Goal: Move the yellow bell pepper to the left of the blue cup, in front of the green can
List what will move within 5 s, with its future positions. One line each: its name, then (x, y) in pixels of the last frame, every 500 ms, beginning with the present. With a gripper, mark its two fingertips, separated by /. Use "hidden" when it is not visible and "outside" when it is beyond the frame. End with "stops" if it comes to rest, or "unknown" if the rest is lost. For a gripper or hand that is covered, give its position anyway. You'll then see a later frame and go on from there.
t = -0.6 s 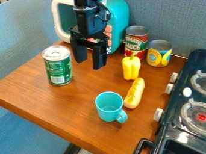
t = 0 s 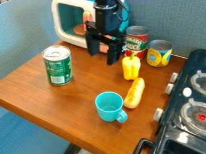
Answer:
yellow bell pepper: (131, 67) (131, 67) (131, 67) (131, 67) (131, 67) (131, 67) (131, 67) (125, 64) (105, 64) (77, 72) (71, 90)
black robot gripper: (94, 54)/(111, 63) (105, 54)/(122, 63) (116, 54)/(133, 63) (125, 54)/(142, 63) (124, 53)/(142, 61) (125, 54)/(138, 60) (128, 57)/(132, 59) (122, 54)/(126, 56) (102, 54)/(106, 56) (73, 61)/(78, 63) (68, 79)/(72, 81)

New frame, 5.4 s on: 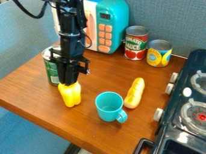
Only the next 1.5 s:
black robot gripper: (64, 83)/(70, 85) (62, 62)/(78, 69) (92, 58)/(111, 66) (117, 79)/(137, 88)

